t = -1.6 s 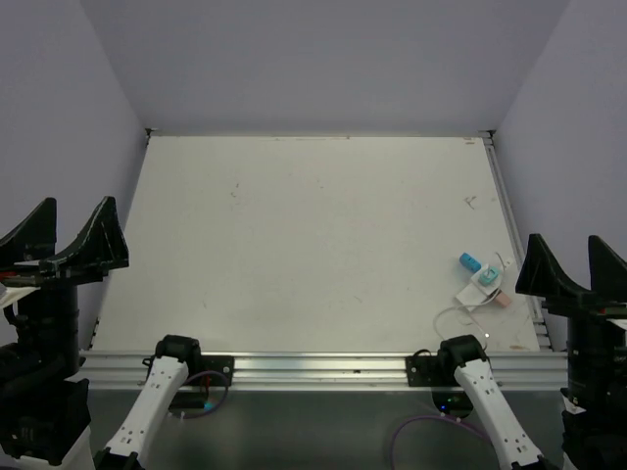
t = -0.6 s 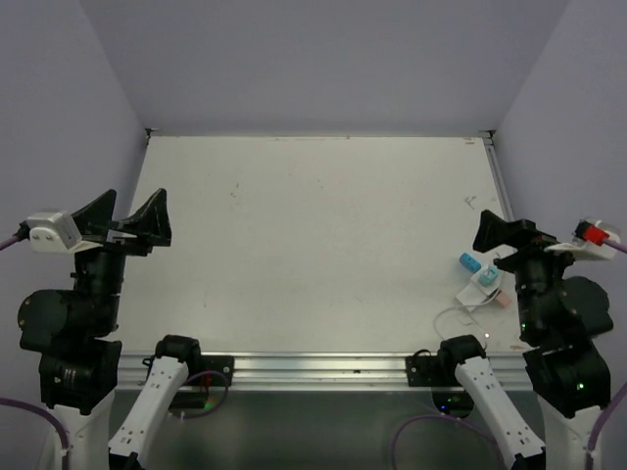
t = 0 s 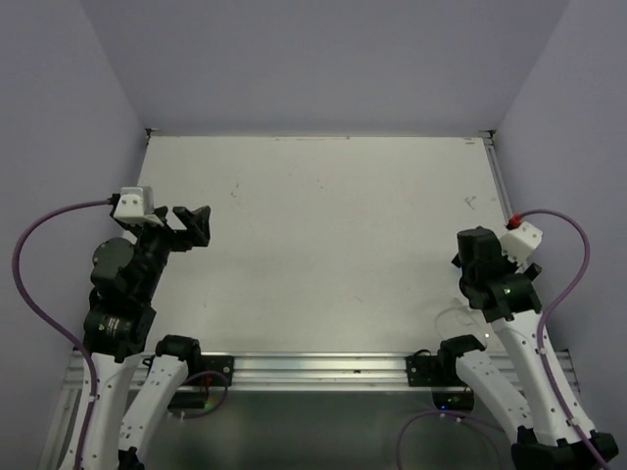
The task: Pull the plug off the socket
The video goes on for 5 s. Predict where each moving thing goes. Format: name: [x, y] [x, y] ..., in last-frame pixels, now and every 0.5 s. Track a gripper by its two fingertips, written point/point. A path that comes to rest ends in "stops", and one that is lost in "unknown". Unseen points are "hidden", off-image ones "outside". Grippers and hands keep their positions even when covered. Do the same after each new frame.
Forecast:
blue plug adapter: hidden hidden hidden hidden hidden [389, 245] [370, 252] [365, 257] [365, 254] [365, 249] [364, 249]
white cube socket: hidden hidden hidden hidden hidden [410, 247] [392, 250] [387, 253] [386, 251] stops
large white charger: [471, 297] [471, 297] [471, 297] [471, 296] [463, 292] [411, 270] [397, 272] [394, 274] [393, 273] stops
small white plug: hidden hidden hidden hidden hidden [409, 225] [386, 227] [380, 230] [381, 228] [382, 224] [382, 223]
robot's left gripper: [168, 206]/[208, 206] [185, 230]/[222, 232] [190, 230]/[226, 232] stops
robot's right gripper: [473, 257]/[508, 281] [474, 268]/[505, 293] [474, 271]/[500, 295] [475, 273]/[496, 295] [467, 266]/[480, 275] [401, 251]/[414, 253] [379, 254]/[403, 251] [375, 253]/[405, 247] [374, 258]/[401, 252] [375, 257]/[398, 252] [378, 253]/[403, 249]

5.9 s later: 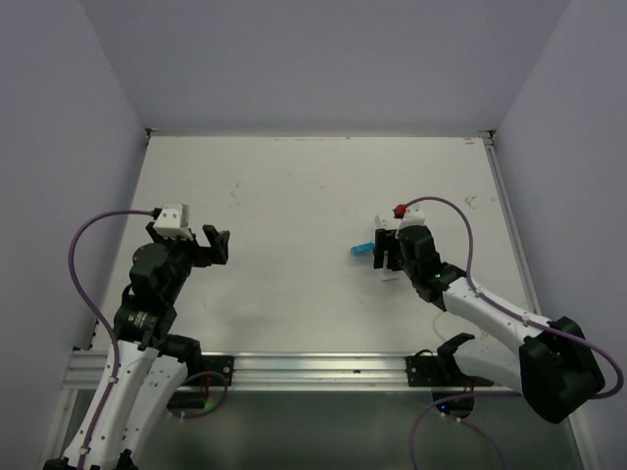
blue plug adapter: [364, 249] [365, 247] [364, 245] [351, 261] [346, 263] [346, 262] hidden [346, 264] [342, 267] [340, 272] [275, 241]
white cube socket: [385, 247] [385, 246] [385, 245] [373, 256] [368, 258] [366, 258] [366, 258] [365, 259] [361, 263] [366, 252] [368, 253]
large white charger: [390, 270] [390, 269] [390, 268] [382, 278] [378, 280] [377, 280] [377, 281] [375, 282] [370, 285] [375, 273] [376, 274]
small white plug: [382, 223] [382, 222] [382, 221] [363, 235] [356, 237] [355, 238] hidden hidden hidden [359, 229] [359, 230]
robot's left gripper: [192, 229]/[228, 231] [192, 229]/[228, 232] [194, 230]/[229, 232] [228, 237]/[258, 244] [290, 263]/[316, 281] [323, 252]/[344, 272] [343, 258]/[351, 268] [347, 261]/[350, 265] [340, 266]/[343, 270] [340, 269]/[343, 273] [272, 236]/[277, 237]
robot's right gripper: [374, 250]/[401, 247] [374, 251]/[399, 249] [377, 250]/[398, 248] [366, 262]/[386, 255] [361, 264]/[380, 257] [360, 264]/[379, 257] [359, 264]/[379, 258] [358, 265]/[377, 259] [353, 267]/[372, 261] [361, 255]/[381, 251] [362, 258]/[382, 254]

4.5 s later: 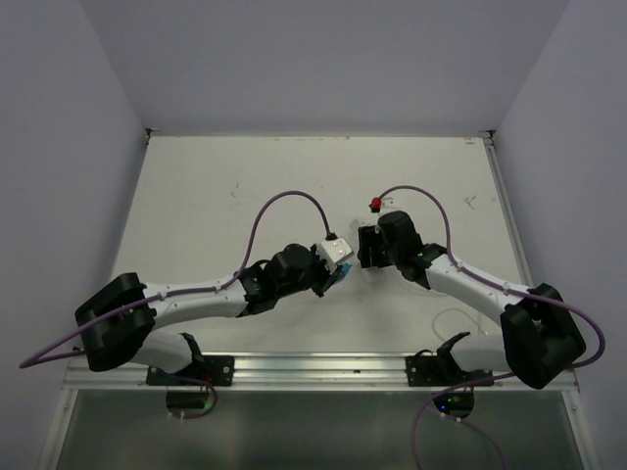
blue plug adapter: [340, 272] [275, 241] [264, 215] stops
white cube socket: [366, 252] [368, 253] [367, 254] [363, 258] [353, 265] [344, 271] stops
large white charger: [375, 273] [376, 274] [375, 276] [373, 279] [366, 285] [360, 290] stops
small white plug: [359, 229] [359, 230] [357, 232] [351, 236] [339, 245] [329, 253] stops
robot's left gripper: [340, 269]/[343, 273] [272, 236]/[276, 237] [256, 204]/[258, 203] [251, 210]/[264, 201] [240, 221]/[258, 208] [260, 245]/[282, 241] [268, 251]/[289, 248] [269, 256]/[290, 254] [293, 272]/[314, 269] [316, 279]/[337, 273] [325, 273]/[345, 265]
robot's right gripper: [361, 255]/[381, 251] [362, 258]/[382, 254] [361, 260]/[380, 254] [359, 261]/[378, 255] [349, 271]/[367, 262] [341, 280]/[357, 268] [337, 284]/[361, 267] [343, 272]/[371, 256] [349, 267]/[376, 254] stops

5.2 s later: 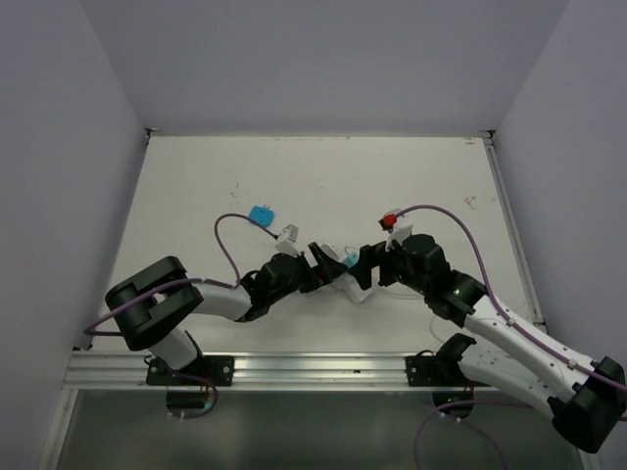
white cube socket: [343, 272] [344, 271] [345, 269] [342, 271] [337, 274] [337, 275] [339, 277] [339, 277] [337, 274] [330, 271] [319, 267]
teal charger with white cable: [352, 262] [353, 261] [354, 261] [352, 262] [347, 265] hidden [348, 269] [350, 266] [356, 252] [375, 226] [384, 212]
large white charger: [359, 291] [359, 291] [358, 290] [356, 291] [351, 295] [350, 296] [352, 299] [353, 299] [351, 294] [344, 289] [332, 286]
small white plug: [328, 254] [329, 253] [331, 252] [329, 253] [323, 256] [323, 257] [325, 259] [327, 258] [321, 257] [312, 254] [300, 251]
robot's left gripper: [326, 275]/[346, 267] [329, 276]/[347, 268] [333, 273]/[345, 267] [330, 275]/[342, 269] [324, 277]/[337, 272] [323, 277]/[335, 271] [325, 282]/[335, 274] [325, 282]/[337, 273] [320, 280]/[331, 270] [313, 277]/[325, 268] [301, 273]/[312, 265]
robot's right gripper: [350, 269]/[378, 257] [351, 271]/[378, 259] [350, 270]/[377, 258] [347, 268]/[372, 257] [340, 268]/[359, 260] [337, 267]/[345, 263] [341, 270]/[349, 266] [344, 269]/[352, 266] [344, 246]/[353, 243] [380, 220]/[389, 221] [375, 207]/[382, 210]

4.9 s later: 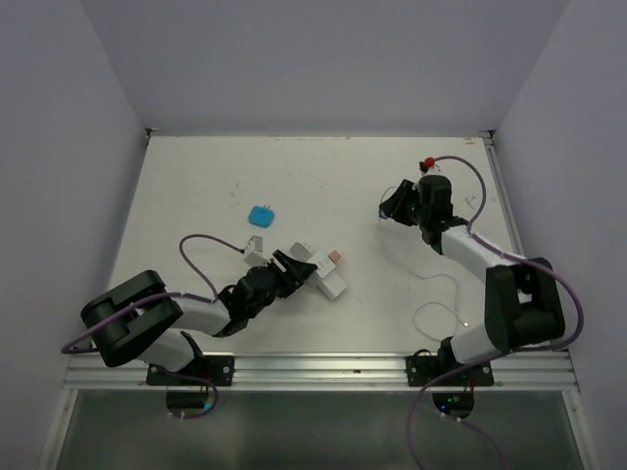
robot's right gripper: [382, 206]/[389, 209] [373, 207]/[390, 217] [386, 213]/[411, 224] [388, 236]/[414, 243] [373, 254]/[399, 255] [369, 260]/[394, 259] [368, 262]/[394, 262] [362, 267]/[387, 264] [336, 289]/[360, 280] [320, 290]/[342, 278] [321, 289]/[335, 280]

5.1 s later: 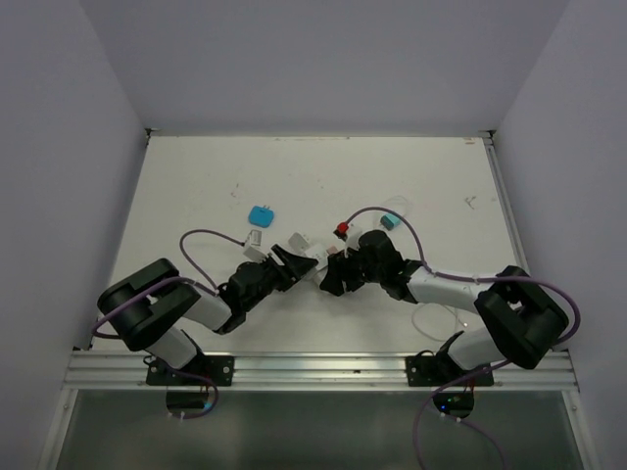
white cube socket: [315, 258] [319, 253] [325, 247] [329, 241] [290, 216] [295, 230] [303, 255] [307, 270] [309, 276] stops
large white charger: [330, 279] [333, 275] [337, 270] [340, 266] [348, 298] [373, 279] [411, 247] [415, 241] hidden hidden hidden
pink plug: [332, 252] [336, 248] [341, 243] [345, 238] [307, 219] [311, 236] [318, 265] [322, 281] [324, 286] stops
small white plug: [300, 243] [304, 237] [309, 231] [313, 224] [279, 198] [288, 211] [302, 233] [310, 247] [314, 252] stops
robot's left gripper: [305, 266]/[315, 258] [307, 258]/[316, 251] [311, 254]/[320, 246] [313, 247]/[321, 240] [277, 221]/[286, 211] [278, 229]/[287, 221] [288, 258]/[298, 254] [292, 267]/[301, 264] [294, 272]/[303, 272] stops
robot's right gripper: [321, 287]/[334, 278] [323, 280]/[337, 272] [327, 278]/[341, 269] [329, 274]/[344, 266] [341, 308]/[354, 300] [357, 292]/[374, 285] [405, 250]/[425, 254] [410, 249]/[429, 254] [394, 234]/[424, 241] [343, 242]/[371, 245] [311, 248]/[336, 250]

